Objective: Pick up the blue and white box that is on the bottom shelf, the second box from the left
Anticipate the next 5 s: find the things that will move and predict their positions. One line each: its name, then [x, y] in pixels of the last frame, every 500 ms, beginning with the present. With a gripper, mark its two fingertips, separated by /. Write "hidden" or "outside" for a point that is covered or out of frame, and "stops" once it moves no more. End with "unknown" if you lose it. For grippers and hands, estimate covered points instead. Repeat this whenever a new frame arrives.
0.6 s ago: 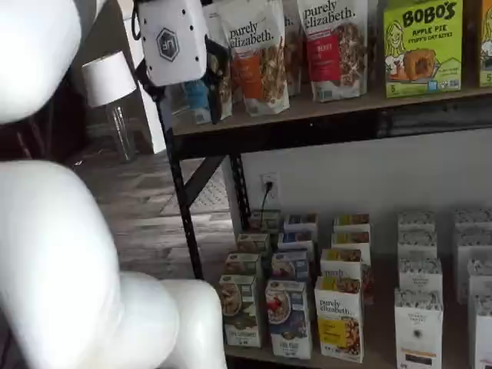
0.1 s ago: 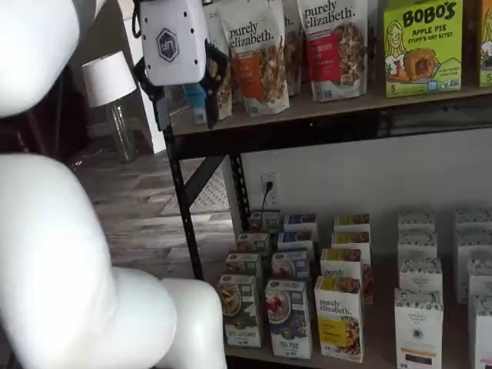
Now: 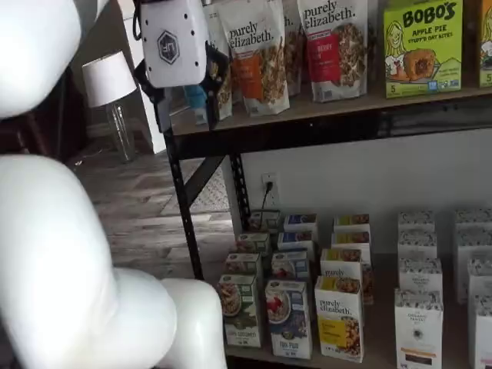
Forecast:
gripper: [165, 124]/[210, 122] [175, 142]/[218, 139] [188, 177]/[229, 175] [197, 210]/[235, 210] [203, 229]/[239, 229] [210, 244]/[245, 244] [217, 255]/[251, 254] [224, 262]/[257, 261] [229, 266]/[261, 266] [240, 269]/[271, 269] [244, 274]/[275, 274]

